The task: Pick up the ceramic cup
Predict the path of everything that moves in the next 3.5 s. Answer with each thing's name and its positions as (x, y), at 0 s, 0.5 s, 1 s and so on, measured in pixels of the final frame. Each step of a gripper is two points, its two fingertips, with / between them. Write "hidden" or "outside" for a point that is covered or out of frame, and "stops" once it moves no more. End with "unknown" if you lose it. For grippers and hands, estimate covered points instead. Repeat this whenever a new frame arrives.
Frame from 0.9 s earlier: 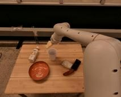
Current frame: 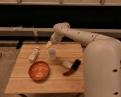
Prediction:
robot's right gripper: (46, 48)/(56, 44) (46, 48)/(56, 44) (46, 48)/(56, 44) (45, 50)/(55, 45) (41, 56)/(50, 50) (42, 59)/(52, 53) (45, 58)/(50, 55) (49, 54)/(49, 54)

